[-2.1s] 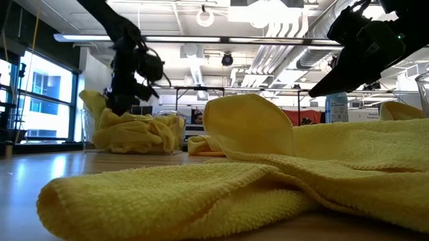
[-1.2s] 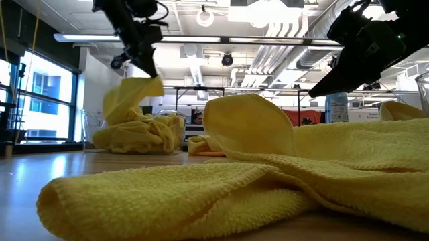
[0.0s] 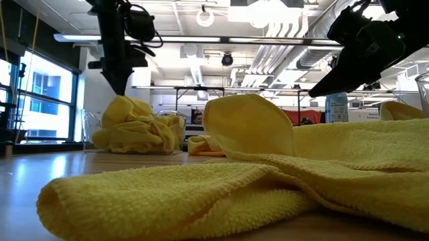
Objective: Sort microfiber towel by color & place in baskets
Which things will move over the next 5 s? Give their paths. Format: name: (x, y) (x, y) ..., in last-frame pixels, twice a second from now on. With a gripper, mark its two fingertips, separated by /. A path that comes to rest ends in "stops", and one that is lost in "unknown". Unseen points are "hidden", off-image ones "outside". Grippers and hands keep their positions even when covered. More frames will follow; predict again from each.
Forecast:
yellow microfiber towel: (127, 114) (127, 116) (127, 114) (120, 126) (113, 129) (108, 125) stops
clear plastic basket with yellow towels: (133, 133) (133, 133) (133, 133) (131, 133) (123, 133) stops
robot's left gripper: (120, 97)/(120, 97) (117, 99)/(124, 98) (122, 101)/(130, 103) (102, 142)/(110, 145) (92, 140)/(100, 144) (98, 117)/(107, 119) (114, 98)/(123, 99) (115, 137)/(124, 139) (120, 124)/(129, 125) (127, 91)/(135, 90) (153, 81)/(156, 79)

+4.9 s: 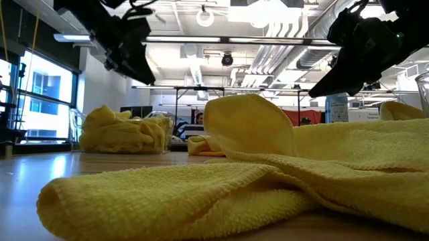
yellow microfiber towel: (401, 129) (401, 129) (401, 129) (401, 129) (401, 129) (400, 133) (328, 110) (243, 82) (205, 73) (180, 67) (156, 70)
robot's left gripper: (149, 84)/(153, 82) (147, 83)/(147, 80) (147, 79)/(142, 77) (137, 106)/(134, 105) (138, 80)/(136, 77) (138, 81)/(137, 77) (153, 57)/(152, 51) (189, 40)/(191, 32) (213, 49)/(216, 41) (205, 61)/(206, 60) (162, 63)/(163, 63)
robot's right gripper: (309, 95)/(309, 95) (306, 92)/(306, 92) (301, 92)/(301, 92) (303, 63)/(308, 69) (389, 88)/(391, 92) (411, 136)/(410, 135) (339, 102)/(339, 103) (247, 51)/(247, 51) (206, 38)/(206, 38) (207, 37)/(207, 39) (233, 87)/(234, 89)

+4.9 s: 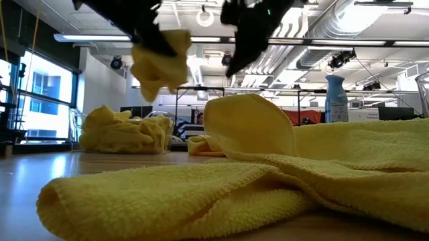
yellow microfiber towel: (160, 63) (140, 100) (134, 122) (132, 121) (130, 117) (132, 122) (134, 127) (134, 116) (136, 116) (137, 123) (138, 123)
robot's left gripper: (175, 56)/(175, 56) (141, 93)/(141, 93) (134, 139)/(134, 139) (131, 118)/(134, 120) (133, 96)/(137, 96) (132, 122)/(133, 122) (129, 136)/(129, 136) (134, 102)/(134, 102) (136, 104)/(136, 104) (131, 139)/(135, 140) (127, 109)/(131, 110)
robot's right gripper: (227, 74)/(228, 76) (240, 120)/(243, 122) (238, 120)/(241, 122) (238, 120)/(241, 122) (251, 135)/(253, 135) (270, 106)/(272, 110) (273, 98)/(275, 103) stops

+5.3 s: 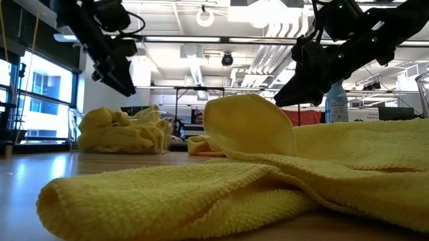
orange microfiber towel: hidden hidden hidden hidden hidden hidden (166, 93) (208, 81) (200, 89) (238, 90) (334, 60)
robot's left gripper: (129, 96)/(134, 94) (132, 84)/(134, 81) (119, 77)/(119, 70) (44, 78)/(40, 65) outside outside (159, 52)/(159, 52) (206, 43)/(206, 43) (209, 41)/(209, 41) (193, 52)/(193, 48) (162, 88)/(162, 85)
robot's right gripper: (274, 100)/(276, 105) (274, 101)/(277, 106) (274, 101)/(277, 106) (274, 102)/(277, 106) (274, 101)/(277, 106) (274, 100)/(277, 106) (262, 79)/(263, 84) (217, 45)/(220, 54) (193, 69)/(195, 72) (224, 79)/(224, 79) (300, 35)/(301, 36)

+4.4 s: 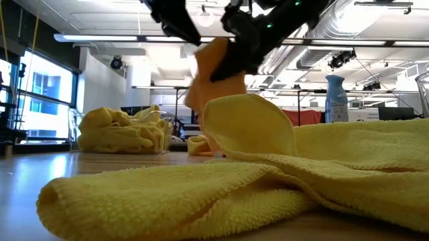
orange microfiber towel: (219, 96) (315, 66) (392, 42) hidden hidden hidden hidden (424, 22) (417, 83) (420, 104) (423, 109)
clear plastic basket: (425, 107) (425, 107) (425, 107) (425, 107) (425, 107) (420, 110) (414, 114) stops
robot's left gripper: (199, 45)/(199, 41) (170, 84)/(169, 81) (147, 90)/(146, 87) (139, 87)/(138, 84) (135, 91)/(134, 88) (132, 94)/(131, 91) (131, 95)/(129, 92) stops
robot's right gripper: (212, 79)/(212, 80) (279, 40)/(279, 40) (388, 17)/(388, 17) outside outside outside outside outside outside outside outside

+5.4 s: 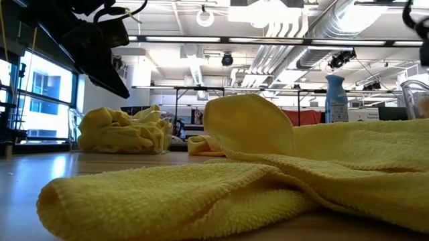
robot's left gripper: (128, 97)/(127, 94) (128, 97)/(126, 94) (127, 98)/(126, 95) (127, 98)/(126, 95) (127, 98)/(126, 95) (130, 95)/(129, 92) (155, 88)/(154, 85) (198, 86)/(199, 88) (210, 120)/(210, 124) (207, 134)/(208, 136) (209, 135)/(209, 135)
robot's right gripper: outside outside outside outside outside (374, 81)/(381, 81) (294, 91)/(295, 92) (278, 88)/(278, 89) (280, 92)/(281, 93) stops

